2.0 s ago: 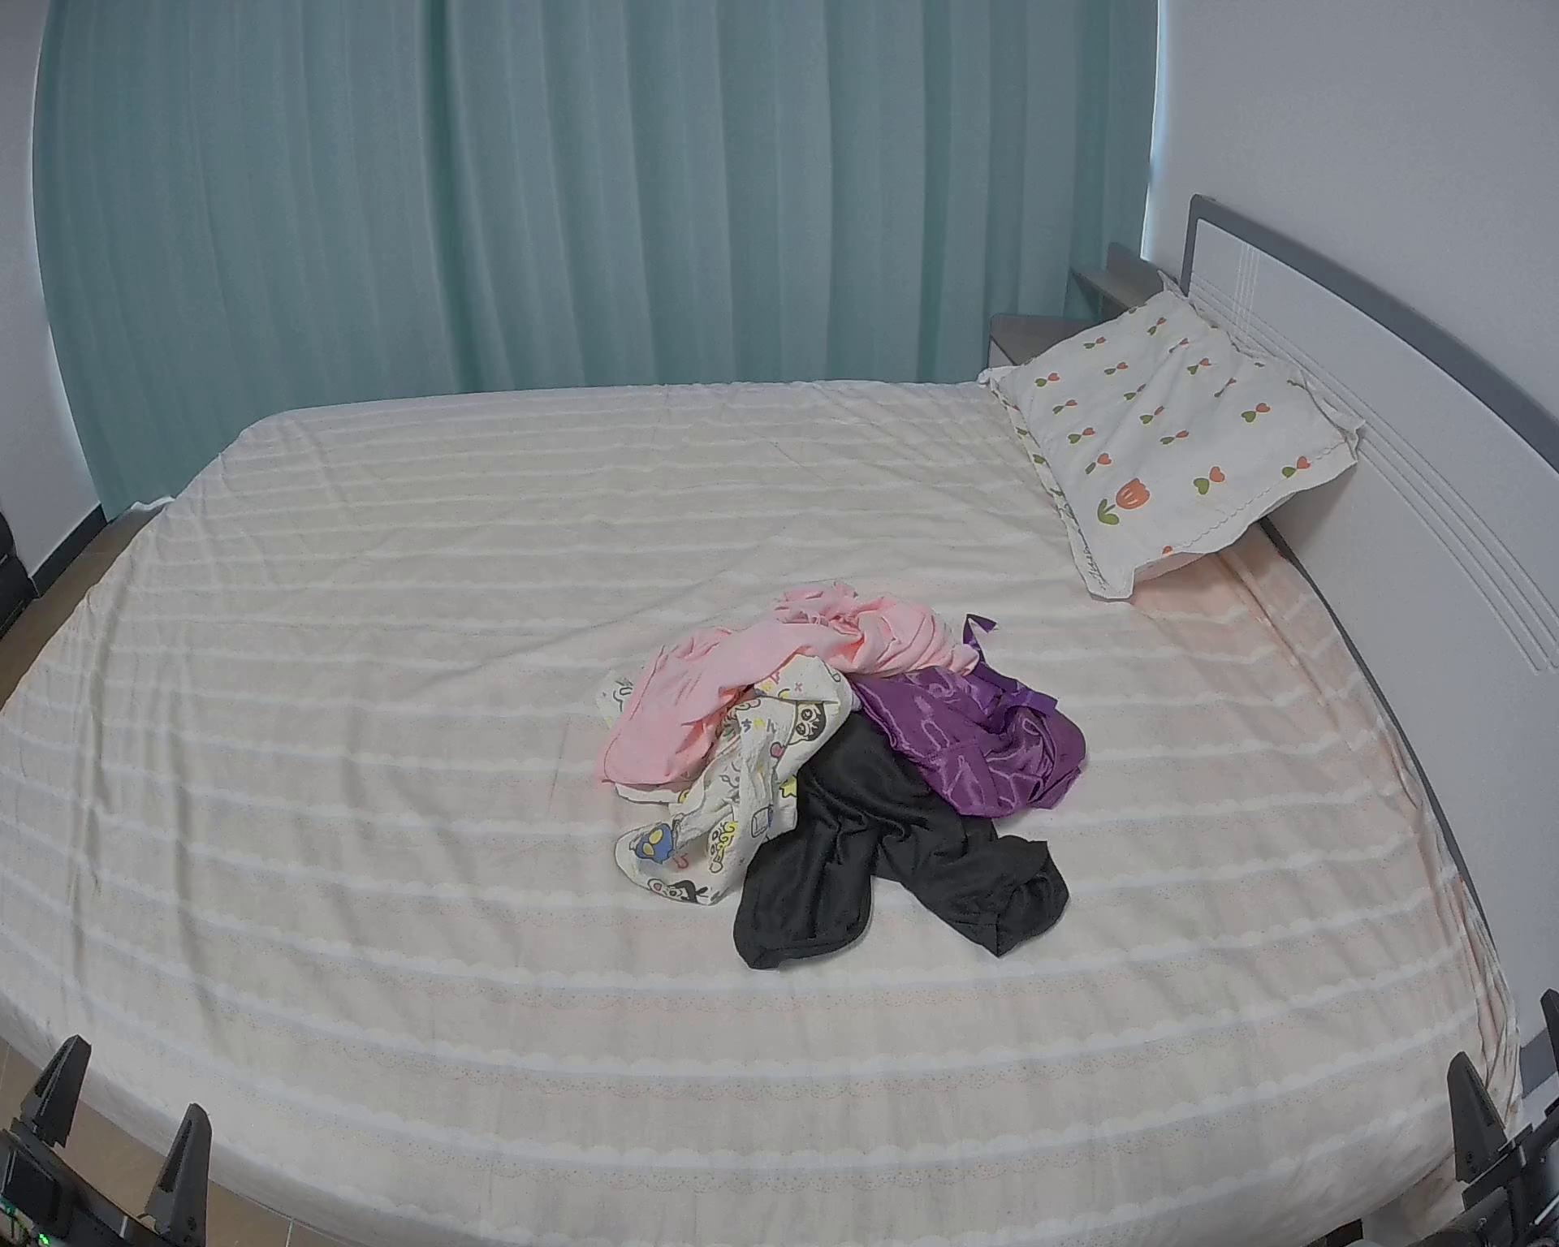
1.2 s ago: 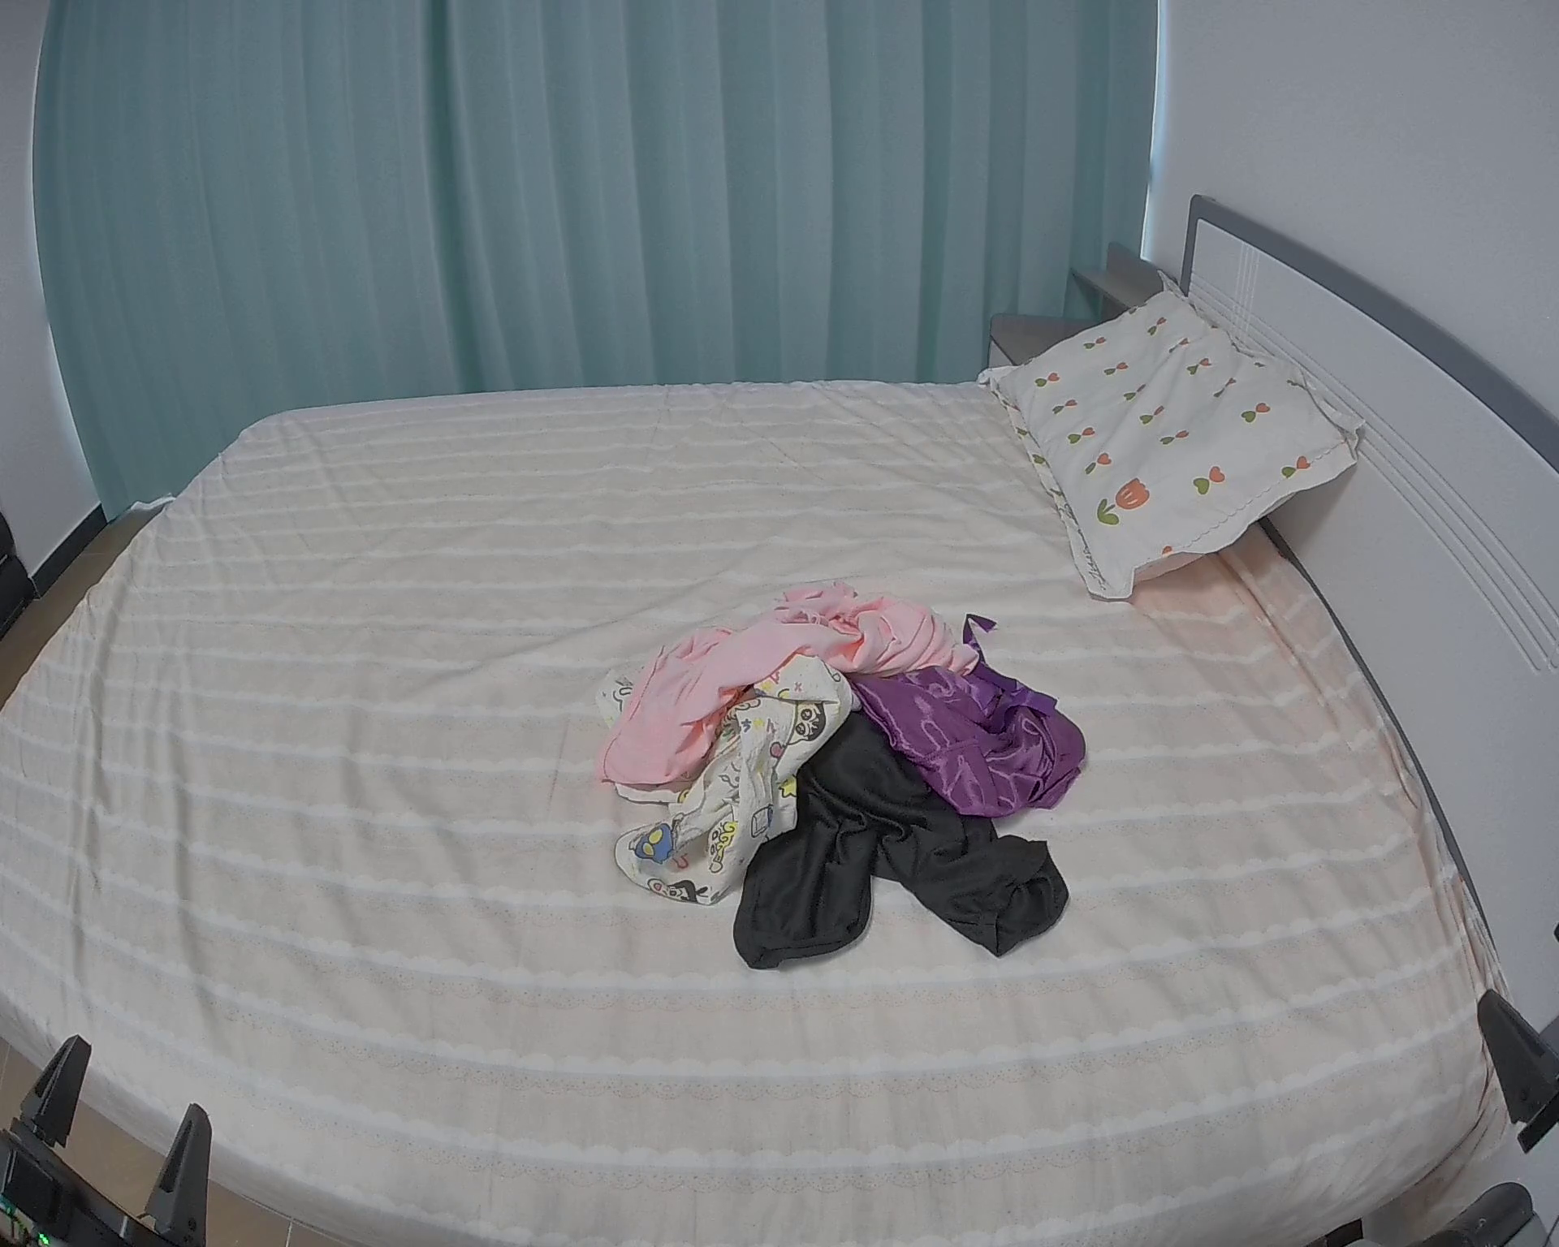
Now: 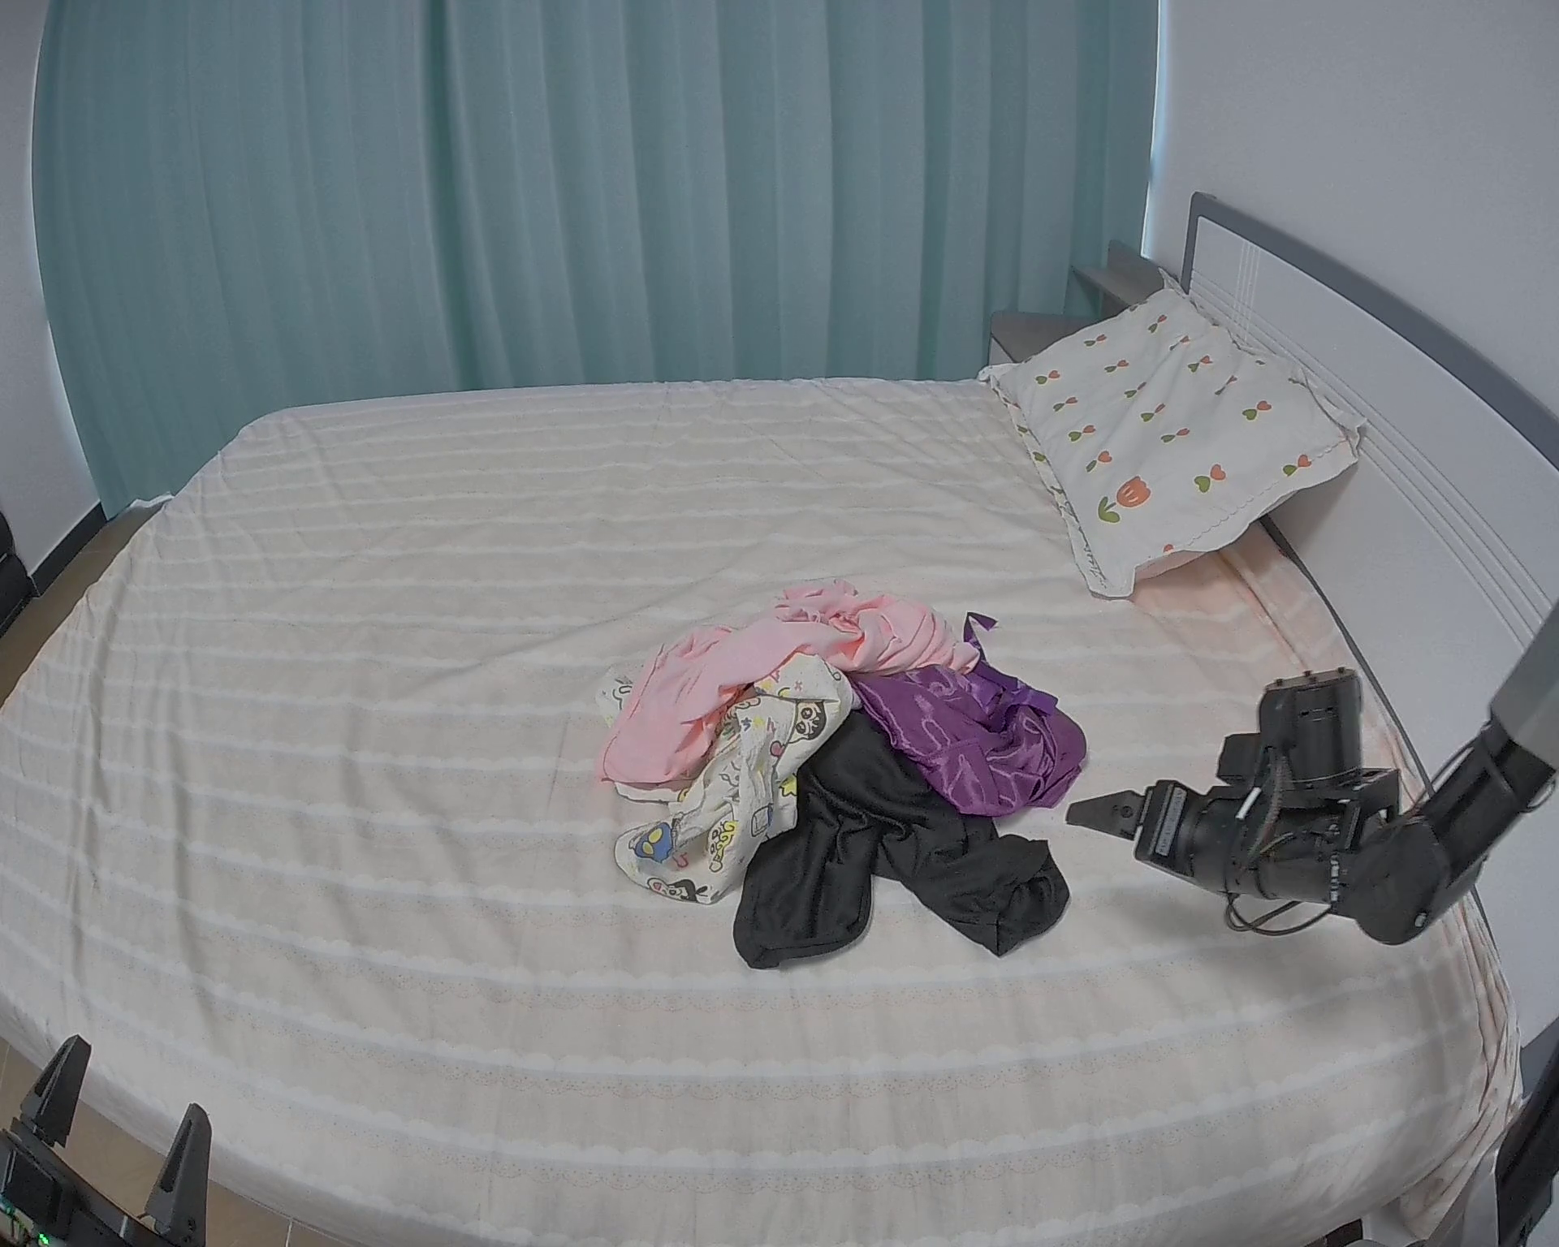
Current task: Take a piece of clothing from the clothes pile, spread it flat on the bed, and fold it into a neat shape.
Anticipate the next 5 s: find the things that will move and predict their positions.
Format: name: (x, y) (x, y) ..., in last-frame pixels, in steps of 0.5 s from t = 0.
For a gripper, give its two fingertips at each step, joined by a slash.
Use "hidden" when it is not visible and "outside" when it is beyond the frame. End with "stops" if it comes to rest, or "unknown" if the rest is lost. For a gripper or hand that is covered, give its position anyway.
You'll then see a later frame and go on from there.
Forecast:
black T-shirt: (887, 848) (887, 848) (887, 848) (887, 848) (885, 844) (915, 849) (953, 899) (953, 912) stops
robot's left gripper: (83, 1041)/(195, 1106) (83, 1041)/(195, 1106) (83, 1041)/(195, 1106) (83, 1041)/(195, 1106) (83, 1041)/(195, 1106) (83, 1041)/(196, 1108) (58, 1008)/(163, 1086) (189, 933)/(298, 1061) (471, 894)/(598, 989) (678, 918)/(813, 973) (779, 915)/(907, 953)
robot's right gripper: (1074, 811)/(1157, 849) (1007, 854)/(1092, 890) (976, 873)/(1061, 906) (964, 892)/(1025, 914) (1012, 898)/(1016, 901) (1060, 867)/(1064, 870) (1111, 826)/(1111, 829) (1091, 836)/(1092, 838) (1062, 864)/(1063, 866) (1051, 879)/(1052, 880) (1062, 852)/(1063, 853)

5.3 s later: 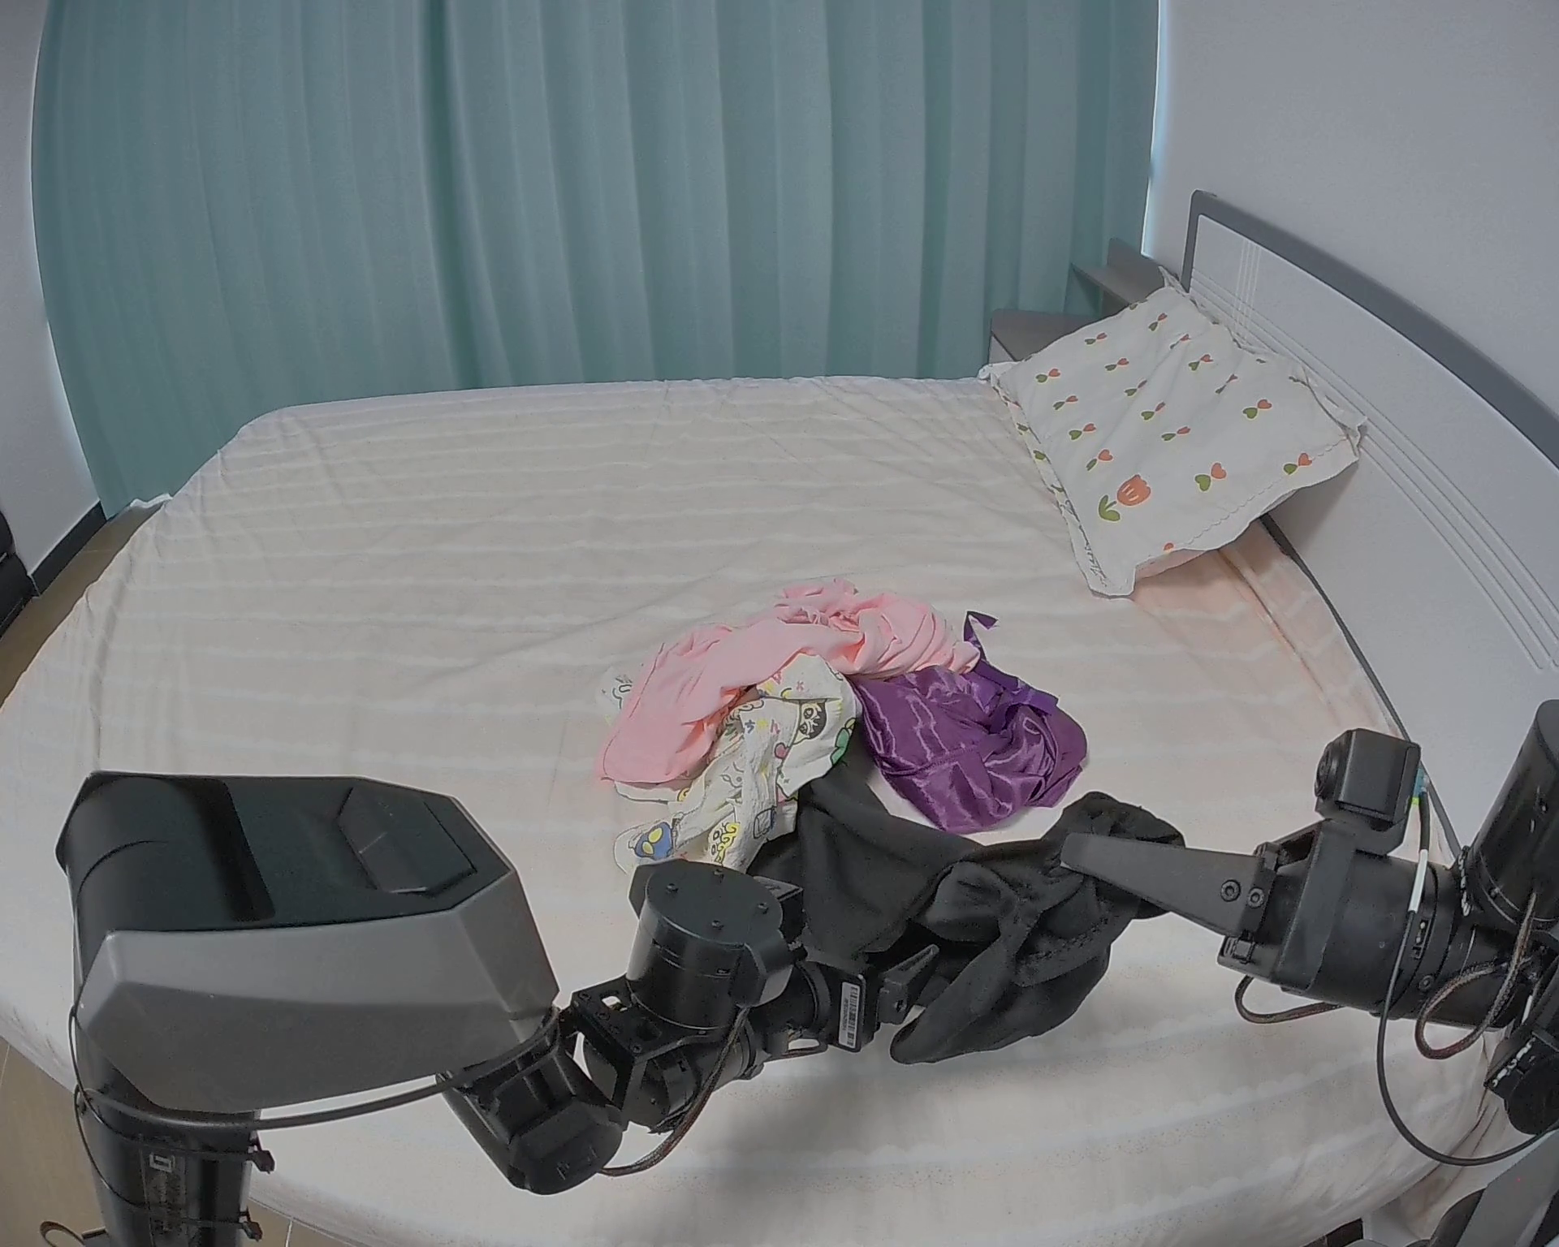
black T-shirt: (945, 908) (994, 873) (1028, 846) (1001, 860) (971, 854) (924, 821) (885, 887) (875, 901) (877, 891) (867, 882) (870, 877)
robot's left gripper: (798, 917)/(925, 949) (769, 852)/(892, 853) (715, 871)/(827, 861) (792, 899)/(800, 897) (758, 812)/(766, 809) (622, 750)/(630, 745) (637, 801)/(644, 796) (644, 828)/(651, 823) (647, 834)/(655, 829) (640, 831)/(647, 826) (627, 809)/(634, 804)
robot's right gripper: (1073, 844)/(1073, 845) (1191, 761)/(1188, 763) (1240, 635)/(1236, 639) (1179, 649)/(1178, 654) (1125, 612)/(1125, 616) (1144, 566)/(1145, 571) (1094, 674)/(1095, 680) (1080, 729)/(1081, 734) (1064, 756)/(1066, 760) (1052, 762)/(1052, 767) (1072, 738)/(1073, 743)

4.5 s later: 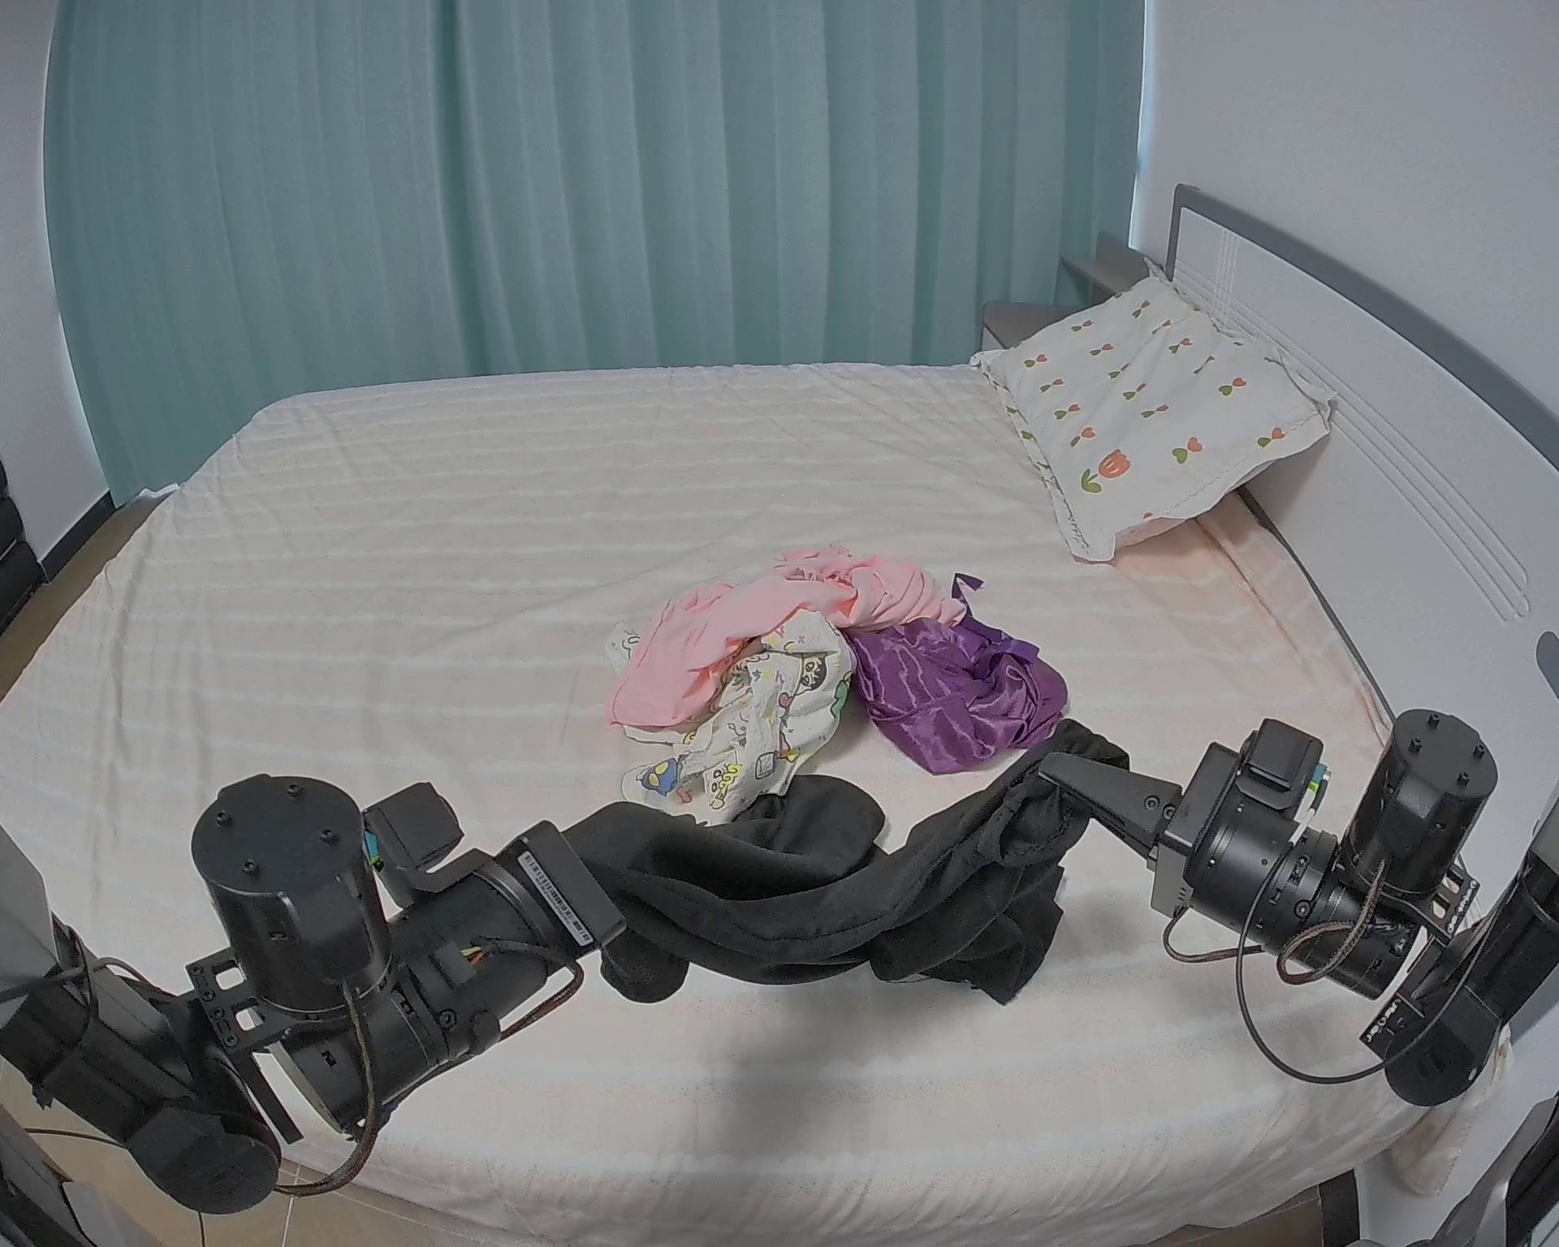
black T-shirt: (867, 882) (870, 877) (885, 884) (895, 890) (899, 894) (905, 895) (908, 894) (914, 896) (908, 887) (984, 855) (961, 758)
robot's left gripper: (640, 831)/(647, 826) (627, 809)/(634, 804) (616, 793)/(622, 787) (616, 795)/(623, 789) (618, 802)/(625, 797) (617, 802)/(624, 796) (619, 803)/(626, 798) (627, 811)/(634, 806) (626, 820)/(633, 815) (575, 773)/(582, 768) (525, 605)/(532, 596)
robot's right gripper: (1052, 762)/(1052, 767) (1072, 738)/(1073, 743) (1078, 731)/(1078, 735) (1071, 740)/(1071, 744) (1066, 754)/(1068, 758) (1073, 747)/(1073, 751) (1079, 739)/(1079, 744) (1082, 744)/(1083, 748) (1161, 743)/(1159, 747) (1373, 598)/(1366, 603) (1367, 215)/(1364, 225)

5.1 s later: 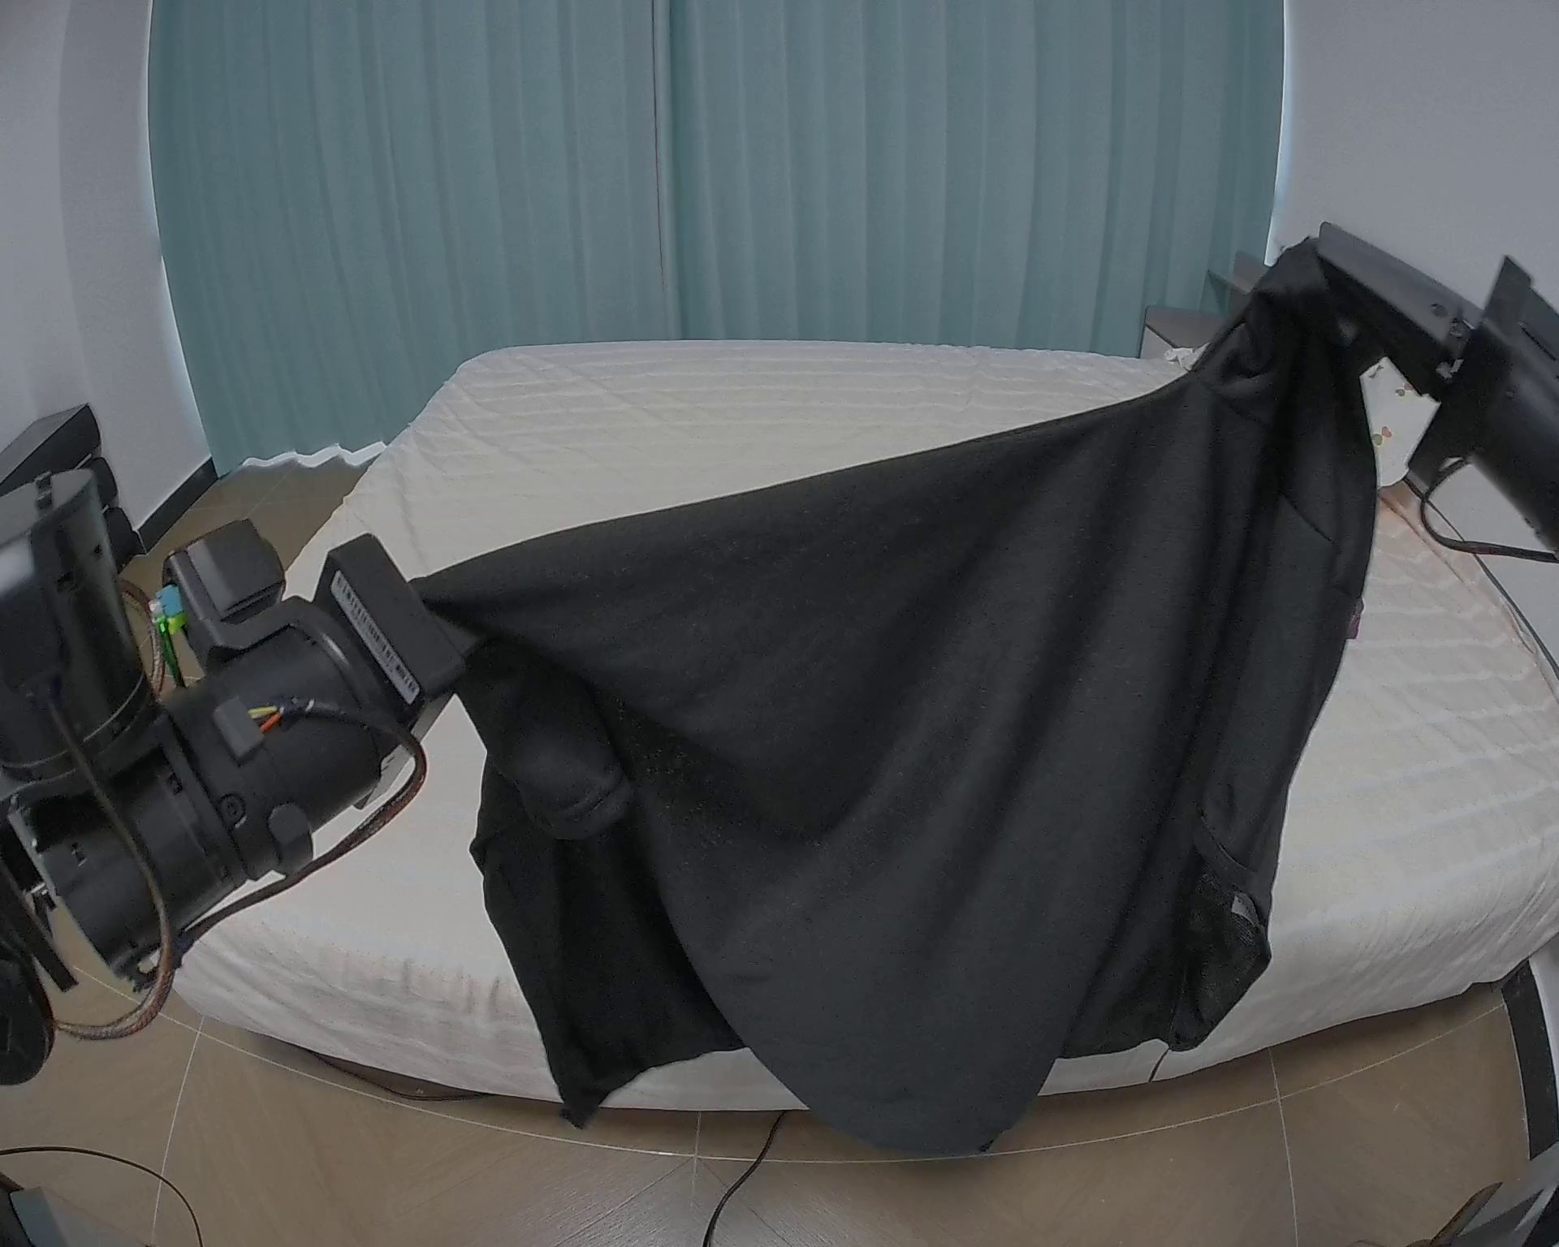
black T-shirt: (950, 735) (896, 787) (882, 855) (873, 924) (861, 964) (853, 972) (843, 971) (843, 977) (843, 979) (843, 979) (841, 954)
robot's left gripper: (524, 590)/(532, 580) (599, 621)/(606, 614) (614, 637)/(621, 631) (628, 695)/(634, 690) (560, 762)/(639, 697) (501, 760)/(589, 716) (486, 716)/(573, 670) (516, 757)/(606, 714) (510, 768)/(592, 705) (477, 889)/(561, 823) (475, 998)/(552, 922)
robot's right gripper: (1311, 246)/(1309, 255) (1194, 366)/(1195, 372) (1157, 429)/(1159, 434) (1095, 530)/(1097, 534) (1045, 567)/(1094, 640) (1090, 646)/(1148, 708) (1103, 655)/(1155, 725) (1113, 699)/(1163, 773) (1117, 724)/(1167, 800) (1137, 794)/(1189, 870) (1139, 872)/(1197, 935)

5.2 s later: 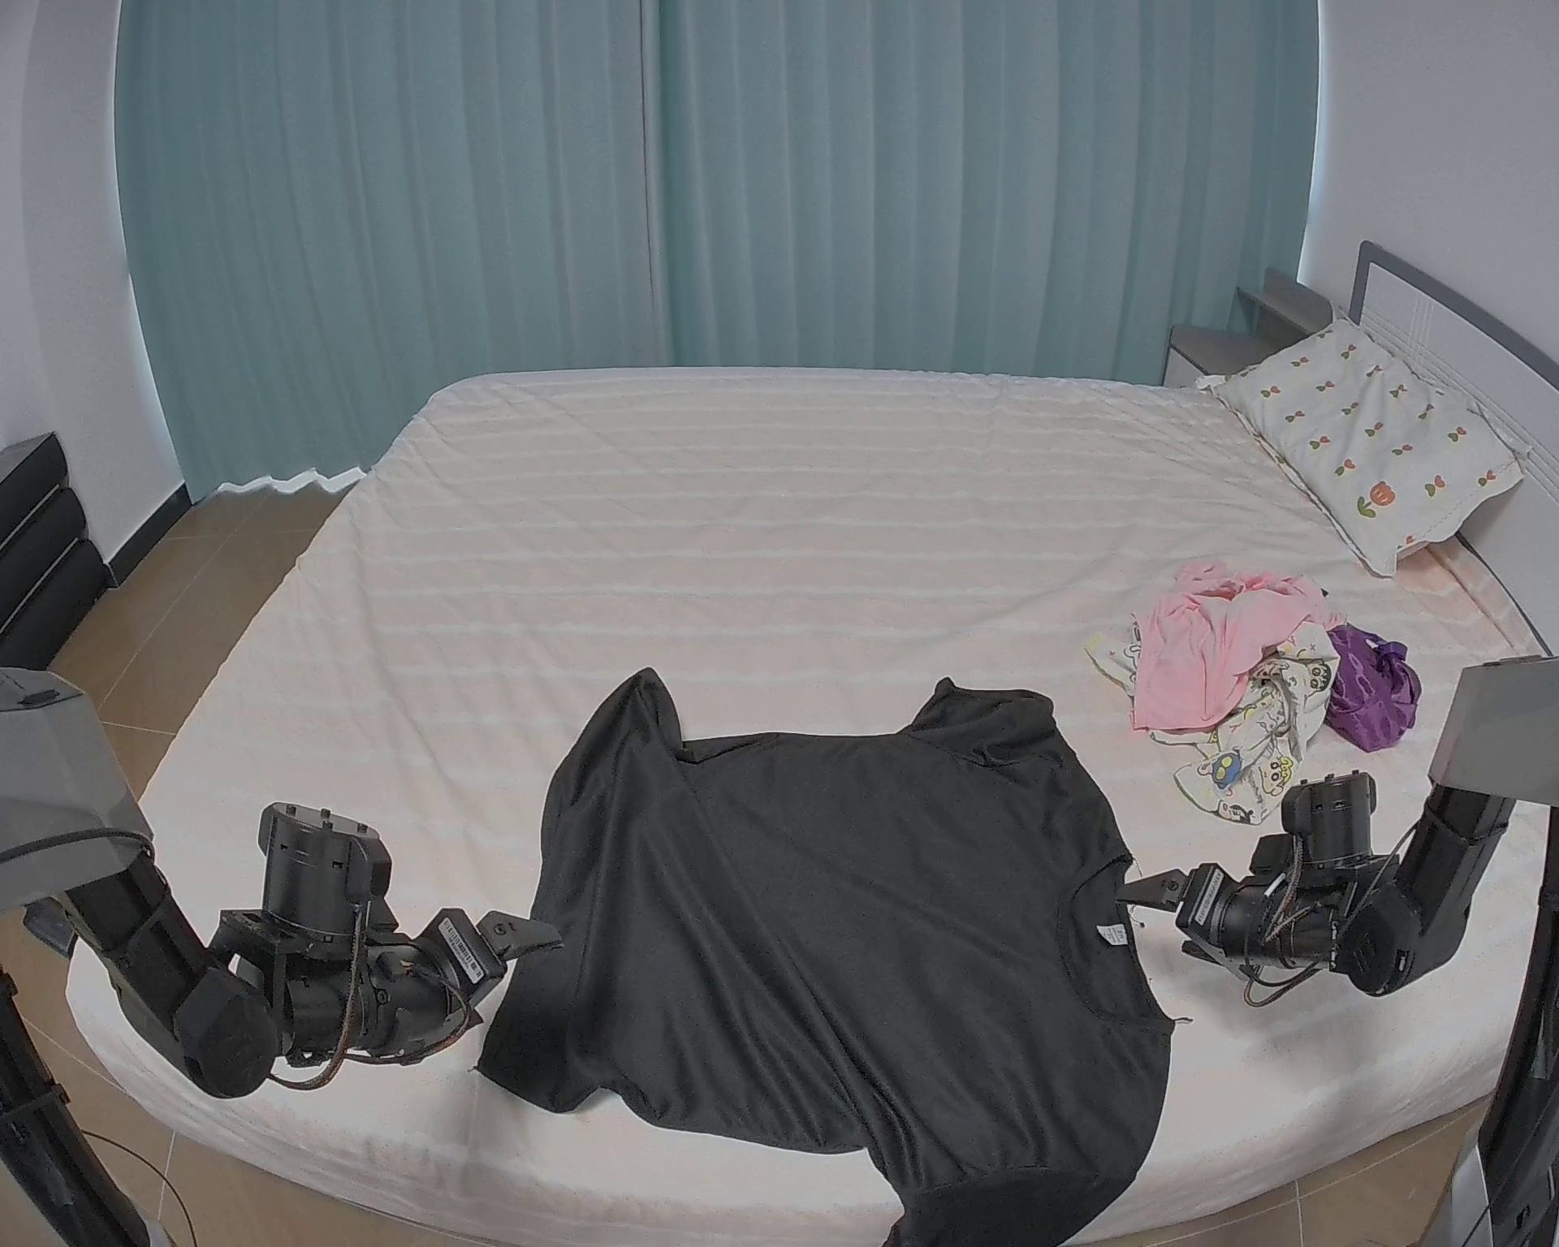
black T-shirt: (840, 938) (840, 934) (842, 933) (863, 925) (889, 916) (889, 916) (889, 916) (889, 907) (887, 869) stops
robot's left gripper: (476, 1012)/(552, 937) (482, 1020)/(554, 943) (475, 1014)/(545, 936) (477, 1025)/(548, 948) (488, 1051)/(564, 980) (486, 1063)/(571, 1000) (493, 1065)/(579, 1005) (495, 1067)/(581, 1008) (506, 1019)/(594, 959) (516, 1023)/(608, 969) (555, 1003)/(561, 1000)
robot's right gripper: (1123, 892)/(1185, 943) (1086, 886)/(1153, 927) (1113, 916)/(1118, 919) (1206, 850)/(1209, 853) (1225, 768)/(1228, 770) (1194, 767)/(1251, 807) (1222, 802)/(1278, 852) (1206, 886)/(1254, 957) (1188, 918)/(1239, 985) (1155, 969)/(1220, 1020) (1133, 1020)/(1205, 1054)

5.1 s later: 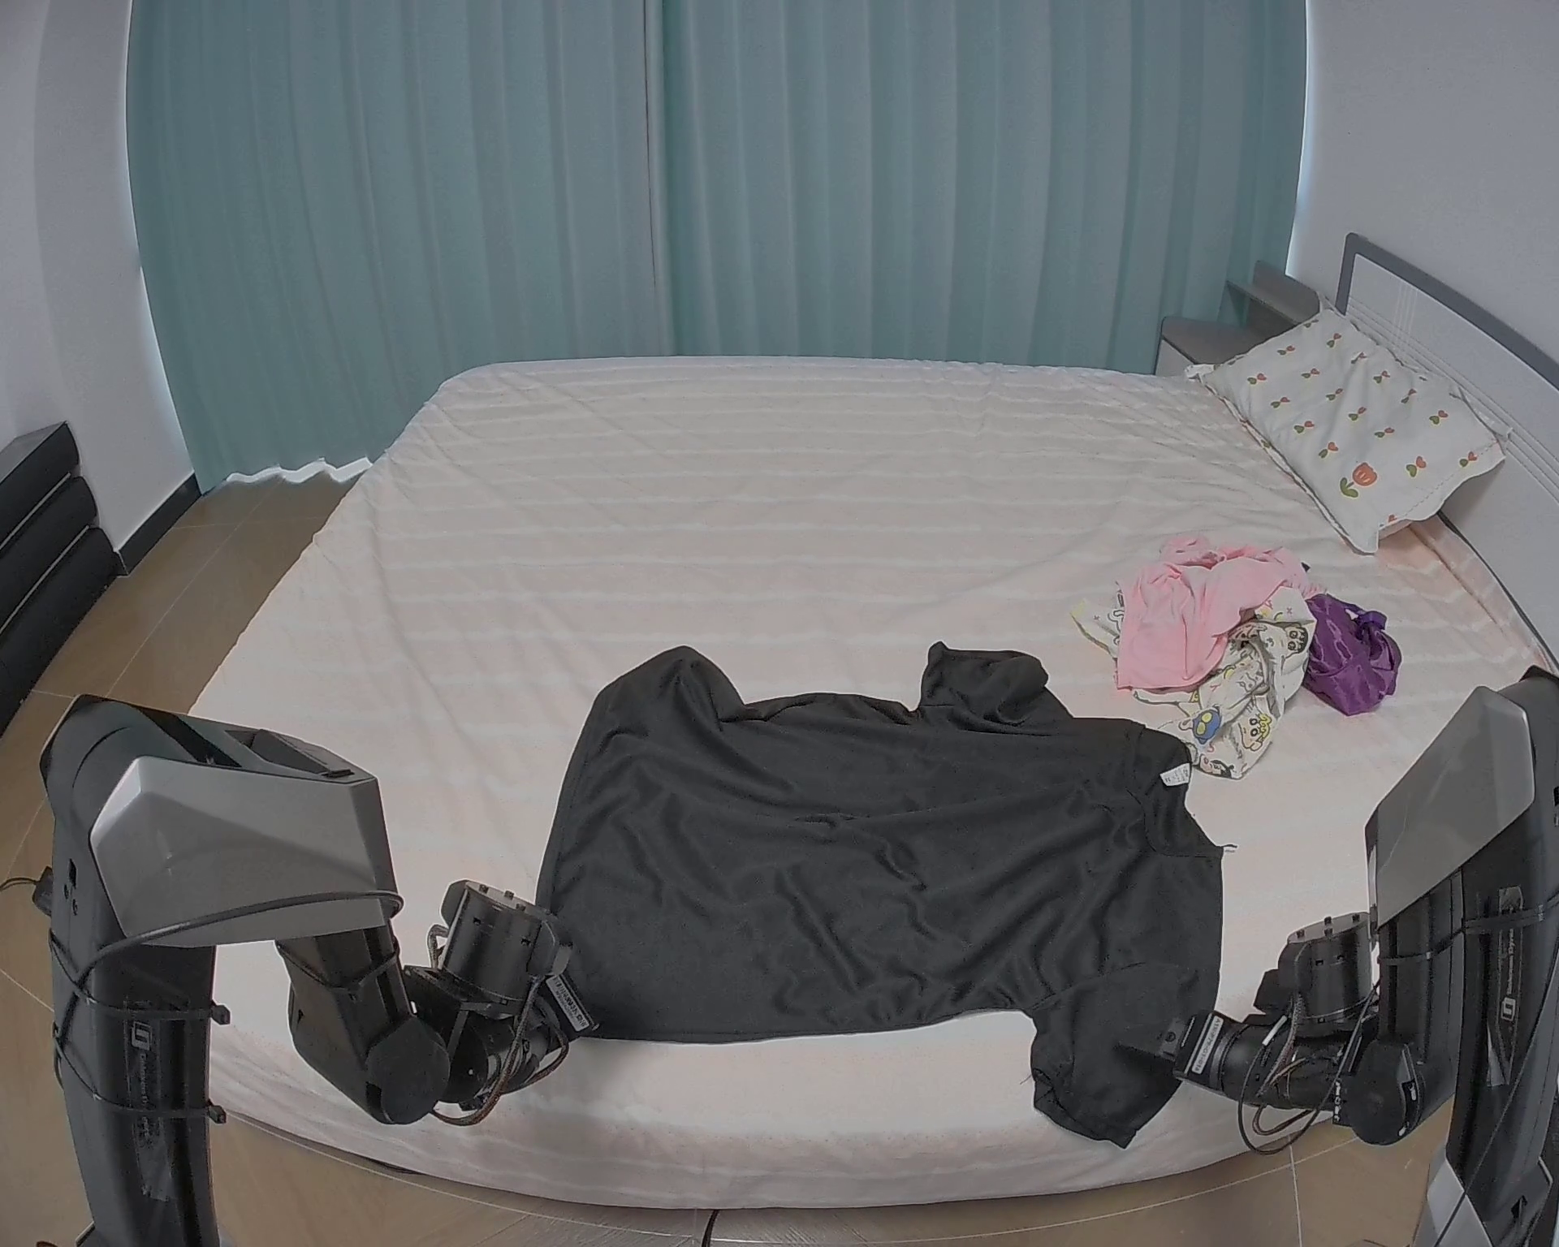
black T-shirt: (887, 867) (884, 868) (884, 870) (880, 890) (877, 911) (874, 923) (875, 932) (877, 977) (874, 1028) (839, 1036) (796, 1045)
robot's left gripper: (549, 1013)/(555, 1010) (534, 1011)/(540, 1008) (530, 1016)/(535, 1013) (510, 1050)/(517, 1047) (500, 1123)/(506, 1121) (457, 1140)/(565, 1121) (473, 1081)/(574, 1037) (472, 1047)/(566, 990) (477, 1048)/(569, 989) (477, 1042)/(569, 983) (453, 922)/(538, 854)
robot's right gripper: (1129, 1034)/(1202, 1067) (1112, 1051)/(1189, 1076) (1171, 1068)/(1175, 1070) (1220, 1076)/(1225, 1076) (1237, 1073)/(1241, 1074) (1214, 1071)/(1274, 1074) (1210, 985)/(1274, 1020) (1192, 942)/(1249, 986) (1185, 946)/(1242, 989) (1180, 948)/(1238, 990) (1170, 958)/(1228, 999)

